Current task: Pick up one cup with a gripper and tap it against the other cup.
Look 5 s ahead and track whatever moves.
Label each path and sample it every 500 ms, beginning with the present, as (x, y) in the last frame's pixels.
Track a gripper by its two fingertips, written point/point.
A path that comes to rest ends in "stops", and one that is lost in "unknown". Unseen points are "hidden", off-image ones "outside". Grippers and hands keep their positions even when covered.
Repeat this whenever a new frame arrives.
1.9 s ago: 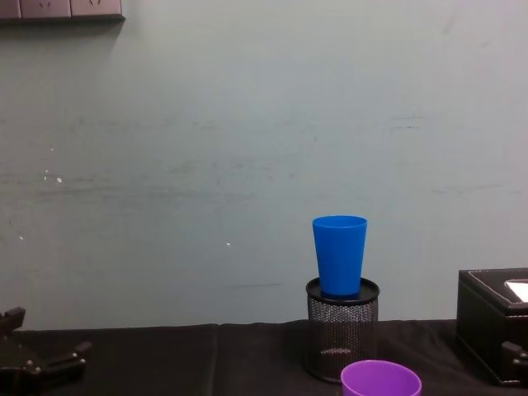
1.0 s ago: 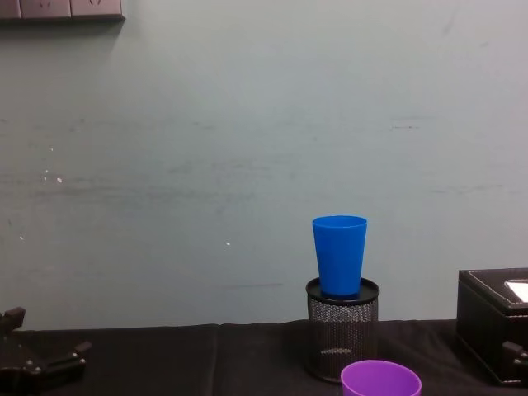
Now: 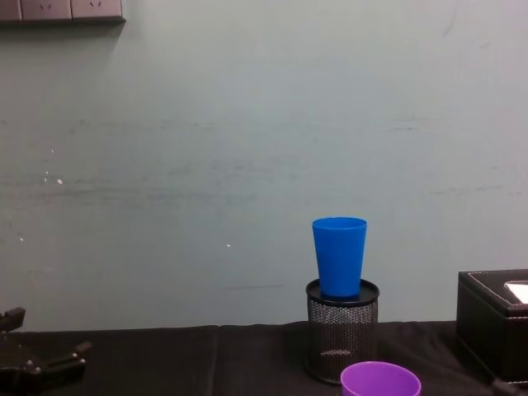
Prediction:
purple cup: (381, 394) (381, 394) (381, 394) (381, 394) (380, 394) (380, 394) (379, 391) (374, 341) (370, 297) (367, 276) (366, 271)
robot's right gripper: (497, 389)/outside outside/(487, 394) outside/(436, 391) outside/(400, 373) outside/(387, 370) outside/(385, 371) outside/(379, 371) (334, 319)/(372, 297) (326, 266)/(365, 249) (324, 244)/(362, 229) (323, 243)/(361, 228)

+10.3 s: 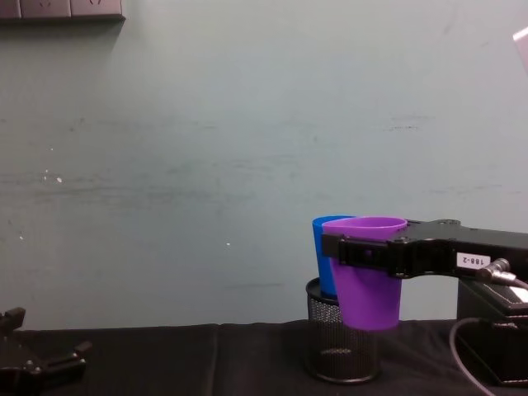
purple cup: (367, 272) (366, 285) (367, 286) (368, 276) (366, 263) (362, 252) (358, 243) (357, 239) (355, 238) stops
robot's right gripper: (324, 243)/(362, 229) (319, 254)/(357, 240) (330, 259)/(368, 247) (333, 251)/(370, 240) (331, 239)/(367, 230) (328, 226)/(363, 218) (324, 220)/(359, 213) (324, 214)/(359, 208) stops

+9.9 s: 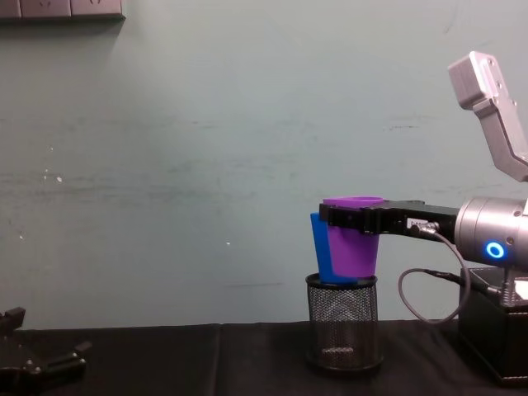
purple cup: (353, 236) (351, 238) (388, 302) (394, 345) (399, 389) (397, 394) stops
robot's right gripper: (322, 212)/(355, 206) (318, 212)/(352, 205) (347, 271)/(385, 256) (363, 366)/(405, 340) (358, 389)/(400, 363) (356, 394)/(398, 370) outside/(405, 363) (384, 300)/(444, 280) (476, 291)/outside (473, 313)/outside (474, 309)/outside

